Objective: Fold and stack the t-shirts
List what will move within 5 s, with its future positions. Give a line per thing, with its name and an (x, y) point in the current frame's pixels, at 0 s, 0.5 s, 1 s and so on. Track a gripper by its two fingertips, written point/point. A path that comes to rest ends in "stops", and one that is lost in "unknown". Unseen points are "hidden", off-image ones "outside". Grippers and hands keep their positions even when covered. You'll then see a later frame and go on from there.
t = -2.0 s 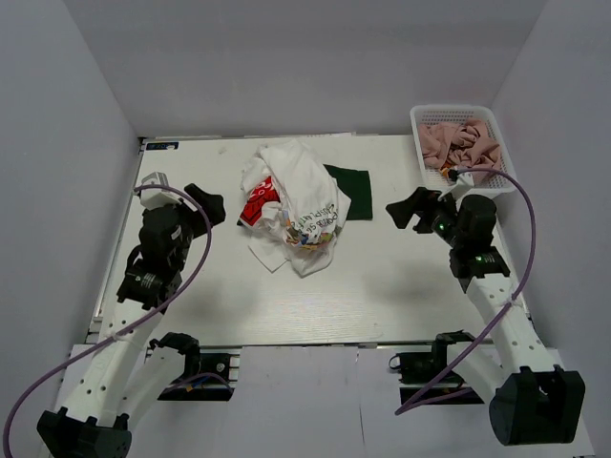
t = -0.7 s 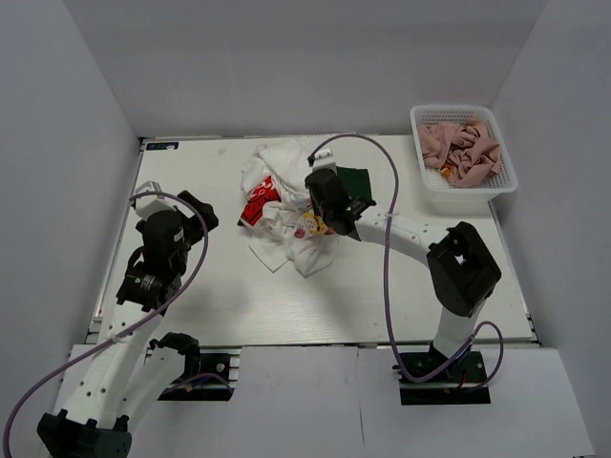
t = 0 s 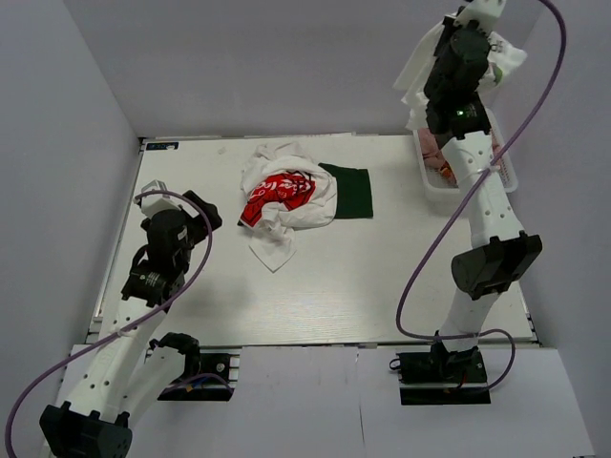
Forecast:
white t-shirt with colorful cartoon print: (453, 69) (449, 140) (453, 147) (453, 147) (453, 147) (453, 148) (453, 151) (453, 155) (453, 155) hidden hidden
white t-shirt with red print: (285, 205) (285, 205) (285, 205) (285, 205) (278, 203) (318, 129) (466, 62) (459, 149) (460, 153) stops
robot's left gripper: (185, 222)/(213, 206) (192, 222)/(221, 208) (196, 224)/(225, 211) (194, 222)/(222, 208) (196, 221)/(224, 208) (196, 223)/(224, 210) (199, 227)/(227, 214) (203, 228)/(231, 215) (219, 213)/(246, 201) (226, 227)/(252, 218) (236, 211)/(250, 207)
robot's right gripper: (467, 24)/(468, 25) (465, 107)/(468, 107) (373, 121)/(405, 115) (266, 217)/(287, 202) (273, 198)/(273, 198) (331, 79)/(332, 79) (480, 25)/(481, 25) (468, 163)/(468, 163) (451, 124)/(483, 133) (372, 159)/(402, 159) (355, 209)/(383, 207)

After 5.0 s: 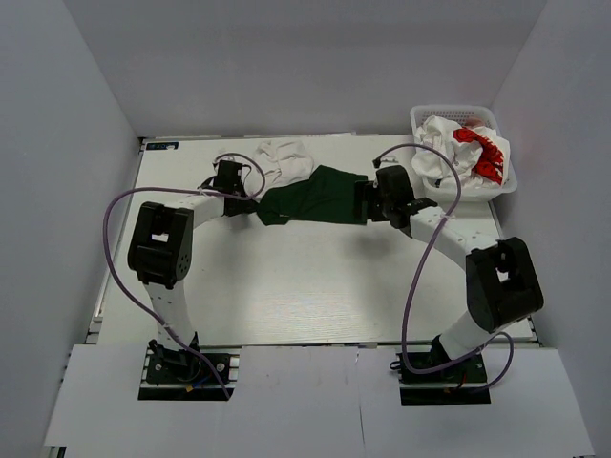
white t-shirt with green sleeves: (302, 187) (297, 192) (294, 195) (298, 200) (294, 202) (292, 203) (301, 204) (320, 210) (320, 232) (313, 189) (308, 146)
robot's left gripper: (241, 210)/(247, 208) (250, 221)/(250, 221) (254, 227)/(254, 227) (254, 211)/(254, 211) (254, 217)/(254, 217) (252, 223)/(252, 223) (239, 185)/(239, 185) (154, 152)/(154, 152) (161, 123)/(161, 123) (193, 53)/(193, 53) (161, 114)/(161, 114)
robot's right gripper: (355, 211)/(382, 210) (346, 225)/(373, 223) (357, 215)/(357, 215) (355, 187)/(362, 186) (339, 214)/(364, 211) (351, 212)/(351, 212) (390, 133)/(390, 133) (490, 126)/(490, 126) (487, 87)/(487, 87) (433, 14)/(433, 14) (463, 89)/(463, 89)

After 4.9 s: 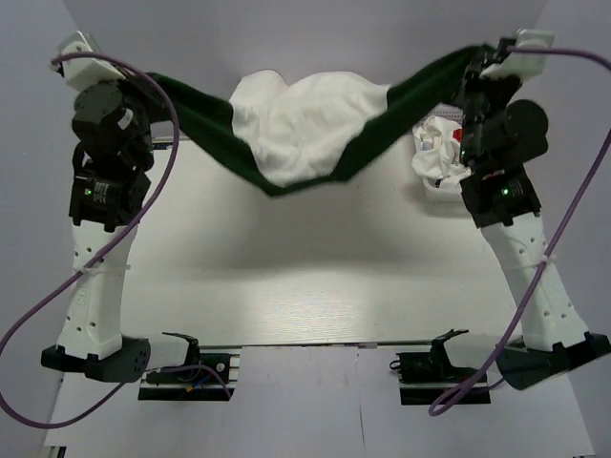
white t-shirt with green sleeves: (310, 127) (300, 214) (297, 227) (296, 225) (301, 232) (306, 241) (306, 241) (307, 231) (311, 223) stops
robot's left gripper: (146, 77)/(146, 77) (161, 229)/(188, 206) (207, 224)/(235, 208) (226, 238)/(252, 226) (247, 179)/(271, 169) (280, 176)/(305, 173) (238, 228)/(265, 217) (232, 225)/(256, 212) (252, 166)/(274, 155) (220, 206)/(246, 191) (186, 280)/(209, 255)
robot's right gripper: (477, 49)/(477, 49) (417, 202)/(451, 208) (376, 197)/(406, 198) (362, 230)/(388, 234) (308, 297)/(331, 287) (262, 320)/(273, 295) (326, 211)/(353, 208) (356, 203)/(381, 207) (370, 266)/(396, 274) (357, 248)/(385, 249) (275, 291)/(293, 269)

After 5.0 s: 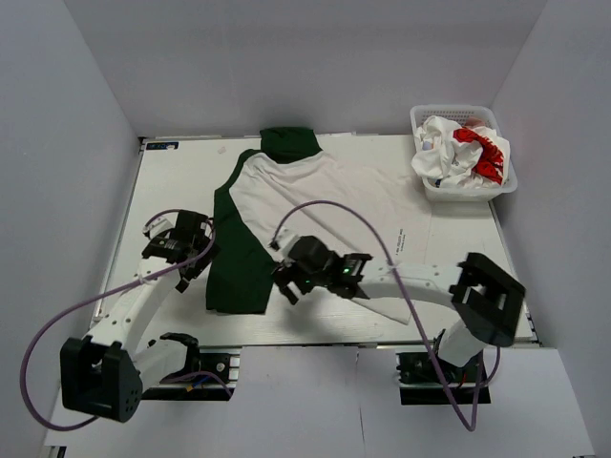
white t-shirt with green sleeves: (313, 224) (313, 224) (314, 224) (316, 229) (317, 232) (314, 230) (304, 219) (303, 215) (303, 215) (303, 216) (304, 223)
robot's left gripper: (187, 281)/(210, 256) (183, 284)/(205, 258) (183, 282)/(204, 256) (188, 284)/(209, 258) (200, 277)/(224, 256) (215, 254)/(238, 236) (206, 235)/(228, 218) (202, 240)/(226, 221) (216, 317)/(240, 298) (234, 309)/(234, 309) (236, 332)/(236, 332)
robot's right gripper: (281, 289)/(300, 267) (254, 312)/(261, 295) (261, 299)/(261, 299) (288, 296)/(293, 291) (315, 278)/(342, 266) (357, 256)/(385, 257) (361, 222)/(387, 225) (354, 203)/(381, 204) (378, 217)/(405, 226) (390, 248)/(417, 259) (400, 276)/(425, 289)

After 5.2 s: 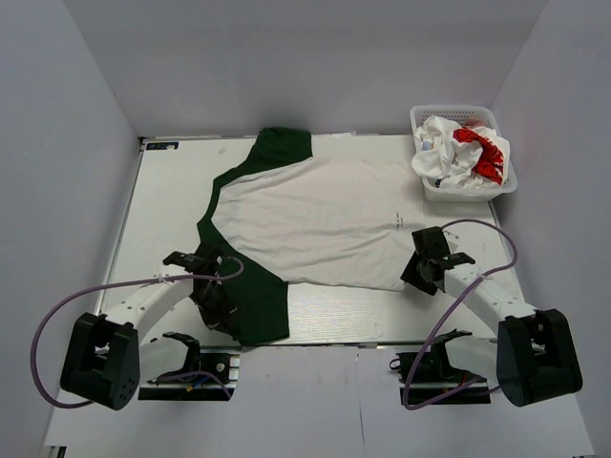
white t-shirt with green sleeves: (304, 226) (307, 223) (311, 213) (313, 202) (314, 196) (314, 196) (312, 204) (303, 231) (298, 249) stops
robot's left gripper: (238, 334)/(238, 334) (255, 294)/(255, 294) (266, 231)/(266, 231) (257, 185)/(257, 185) (252, 164)/(263, 160) (233, 191)/(258, 180) (239, 217)/(263, 204) (221, 280)/(245, 262) (218, 199)/(244, 182) (222, 169)/(247, 159) (220, 167)/(244, 158)
robot's right gripper: (406, 280)/(419, 287) (411, 284)/(412, 285) (406, 249)/(406, 249) (408, 222)/(409, 222) (407, 207)/(420, 214) (385, 218)/(412, 228) (377, 227)/(402, 236) (375, 266)/(403, 274) (377, 218)/(405, 227) (387, 196)/(415, 204) (387, 204)/(415, 211)

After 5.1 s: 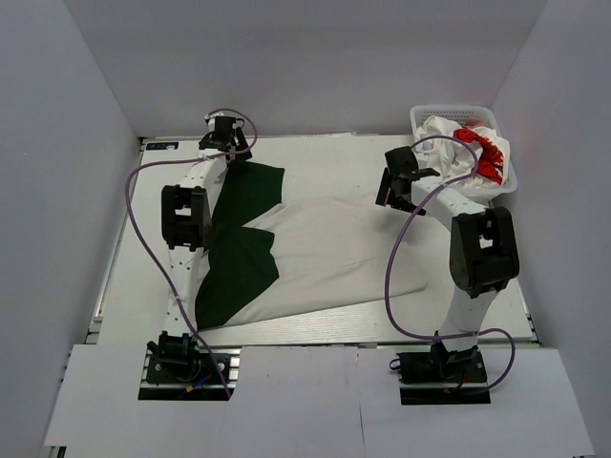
white t-shirt with green sleeves: (298, 249) (298, 249) (298, 249) (298, 248) (298, 250) (298, 252) (297, 259) (298, 269) (298, 278) stops
robot's left gripper: (220, 166)/(244, 157) (237, 162)/(237, 161) (235, 167)/(235, 167) (233, 158)/(233, 158) (229, 161)/(229, 161) (226, 168)/(226, 168) (210, 201)/(210, 201) (206, 253)/(206, 253) (216, 295)/(216, 295) (214, 314)/(238, 292) (220, 247)/(242, 226)
robot's right gripper: (388, 205)/(415, 212) (388, 197)/(414, 205) (383, 190)/(408, 197) (375, 183)/(398, 190) (390, 192)/(391, 192) (391, 196)/(391, 196) (400, 200)/(400, 200) (411, 213)/(411, 213) (419, 224)/(419, 224) (400, 220)/(428, 231) (297, 247)/(318, 233)

